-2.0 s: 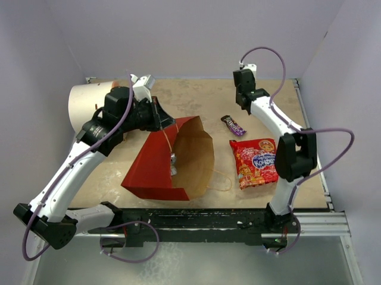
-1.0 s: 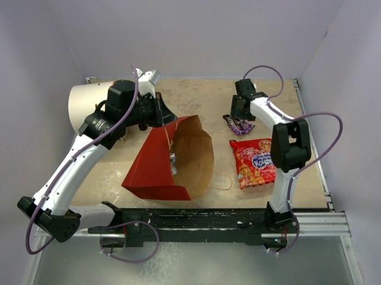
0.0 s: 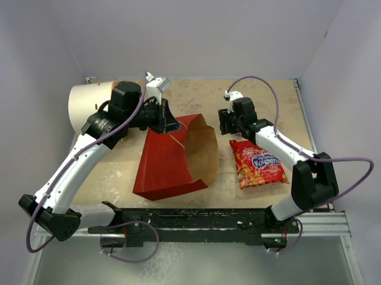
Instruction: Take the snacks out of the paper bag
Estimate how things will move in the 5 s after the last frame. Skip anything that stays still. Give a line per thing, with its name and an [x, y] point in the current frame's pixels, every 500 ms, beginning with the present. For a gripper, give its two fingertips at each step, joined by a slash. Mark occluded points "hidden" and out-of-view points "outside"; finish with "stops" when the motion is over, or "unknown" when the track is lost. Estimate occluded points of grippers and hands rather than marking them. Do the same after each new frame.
red paper bag: [175, 157] [175, 158] [173, 157] [171, 147] [170, 151] [158, 165] stops
silver snack packet: hidden hidden hidden hidden [178, 162] [158, 170] [157, 171] [156, 170] hidden hidden [162, 164]
silver snack packet: hidden hidden hidden hidden [179, 153] [165, 161] [164, 163] [163, 163] hidden hidden [166, 160]
robot's left gripper: [182, 126]/[182, 126] [179, 129]/[179, 129] [192, 111]/[192, 111] [193, 111]/[193, 111] [170, 135]/[170, 135] [151, 150]/[151, 150] [159, 148]/[159, 148] [161, 145]/[161, 145] stops
robot's right gripper: [220, 128]/[232, 124] [204, 120]/[214, 117] [207, 142]/[216, 138] [207, 151]/[217, 146] [203, 161]/[211, 155] [190, 182]/[195, 169] [182, 199]/[182, 183] [155, 189]/[161, 172] [148, 176]/[159, 159] [150, 171]/[160, 159] [155, 168]/[157, 165]

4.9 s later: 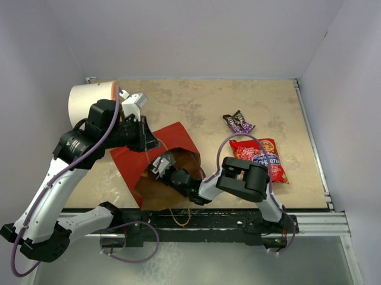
silver snack packet: [162, 163] [161, 167] [185, 154] [227, 124] hidden [267, 126] [276, 129] hidden [277, 129] stops
robot's right gripper: [155, 168]/[158, 165] [158, 173]/[160, 170] [170, 182]/[171, 178] [219, 142]/[222, 139] [237, 109]/[241, 109] [263, 121]/[266, 122] [272, 128]/[276, 129] [259, 116]/[274, 122] [224, 138]/[238, 137] [202, 166]/[212, 148] [179, 199]/[181, 175]

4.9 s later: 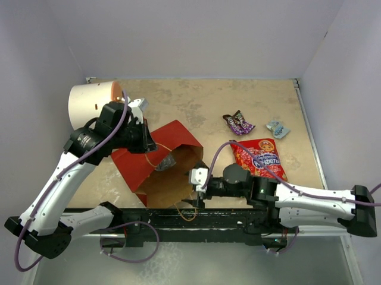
red paper bag: [161, 164] [160, 164] [158, 166] [157, 167] [154, 162] [153, 160] [154, 159] [156, 160] stops
silver snack packet: [165, 162] [165, 162] [163, 162] hidden hidden hidden hidden [166, 176] [203, 147] hidden hidden
robot's right gripper: [182, 198]/[184, 174] [165, 193]/[172, 172] [153, 185]/[163, 166] [153, 173]/[164, 158] [153, 163]/[163, 152] [151, 155]/[158, 148] [157, 153]/[157, 153] [164, 176]/[164, 176] [203, 152]/[203, 152] [243, 98]/[243, 98] [278, 111]/[278, 111]

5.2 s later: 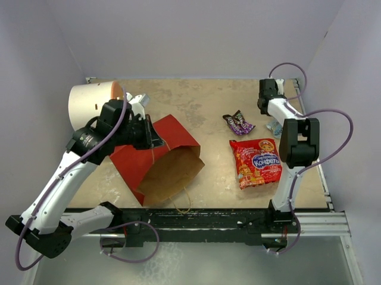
yellow candy packet: hidden hidden hidden hidden hidden hidden hidden hidden hidden [157, 159] [197, 134]
robot's left gripper: [164, 143]/[164, 143] [168, 141]/[168, 141] [171, 140]/[171, 140] [166, 133]/[166, 133] [159, 132]/[159, 132] [159, 127]/[159, 127] [158, 129]/[158, 129] [159, 131]/[159, 131] [157, 132]/[157, 132] [157, 129]/[157, 129] [156, 127]/[156, 127]
robot's right gripper: [281, 114]/[281, 114] [274, 120]/[279, 120] [258, 110]/[273, 112] [198, 162]/[205, 148] [177, 172]/[175, 158] [158, 156]/[155, 142] [160, 149]/[158, 135] [157, 147]/[155, 137] [154, 142]/[154, 139] [155, 163]/[155, 161] [197, 144]/[197, 143]

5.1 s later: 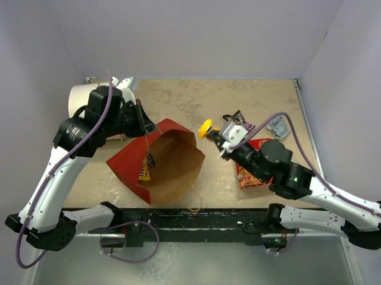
red paper bag: [158, 162] [158, 162] [157, 163] [158, 162] [159, 162] [159, 162] [154, 167] [150, 171] stops
yellow candy packet: [206, 128] hidden [244, 120] [239, 120] stops
yellow candy packet: [144, 169] [144, 169] [143, 170] [145, 170] [146, 171] [146, 171] [140, 174] [136, 176] [136, 176] [136, 176] hidden
dark purple candy packet: [150, 160] [150, 160] [149, 161] [150, 161] [151, 162] [151, 162] [147, 164] [143, 166] [143, 166] hidden hidden
robot's left gripper: [156, 127]/[156, 127] [153, 130]/[153, 130] [153, 129]/[153, 129] [156, 127]/[156, 127] [156, 127]/[156, 127] [154, 134]/[154, 134] [149, 146]/[149, 146] [144, 150]/[144, 150] [145, 148]/[145, 148] [146, 147]/[146, 147] [153, 146]/[153, 146]
robot's right gripper: [206, 131]/[207, 130] [231, 94]/[231, 94] [240, 111]/[240, 111] [236, 113]/[237, 113] [233, 116]/[241, 113] [221, 120]/[232, 114] [194, 150]/[199, 136] [173, 186]/[171, 170] [149, 196]/[145, 184] [145, 180]/[140, 168] [138, 178]/[132, 168]

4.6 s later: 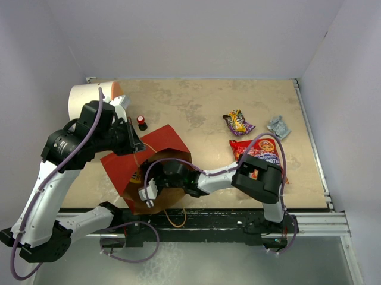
red paper bag: [149, 170] [148, 169] [148, 168] [148, 168] [147, 167] [147, 166] [147, 163] [148, 164] [150, 163] [154, 161] [157, 158]
yellow candy packet: [136, 176] hidden hidden hidden hidden hidden hidden hidden [165, 163] [199, 150] [238, 113]
robot's left gripper: [146, 147]/[146, 147] [153, 146]/[153, 146] [153, 147]/[153, 147] [151, 150]/[151, 150] [152, 148]/[152, 148] [154, 148]/[154, 148] [154, 148]/[154, 148] [152, 147]/[152, 147] [155, 142]/[155, 142] [159, 140]/[159, 140] [162, 138]/[162, 138]
robot's right gripper: [145, 180]/[140, 168] [139, 178]/[132, 168] [134, 173]/[132, 170] [137, 170]/[137, 169] [135, 178]/[131, 164] [132, 176]/[126, 162] [132, 168]/[131, 165] [140, 168]/[140, 168] [153, 173]/[153, 173] [193, 167]/[193, 167] [236, 106]/[236, 106]

